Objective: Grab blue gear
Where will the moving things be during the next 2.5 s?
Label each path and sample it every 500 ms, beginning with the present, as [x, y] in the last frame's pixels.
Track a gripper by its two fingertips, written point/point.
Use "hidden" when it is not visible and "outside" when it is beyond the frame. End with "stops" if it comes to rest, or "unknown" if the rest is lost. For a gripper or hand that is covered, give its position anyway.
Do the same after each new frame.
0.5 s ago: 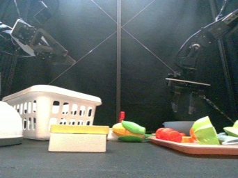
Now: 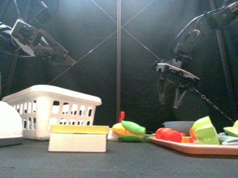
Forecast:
right gripper: [163, 104]/[176, 108] [160, 122]/[174, 123] [155, 133]/[171, 134] [153, 137]/[169, 139] [156, 137]/[167, 138] [158, 137]/[165, 138]

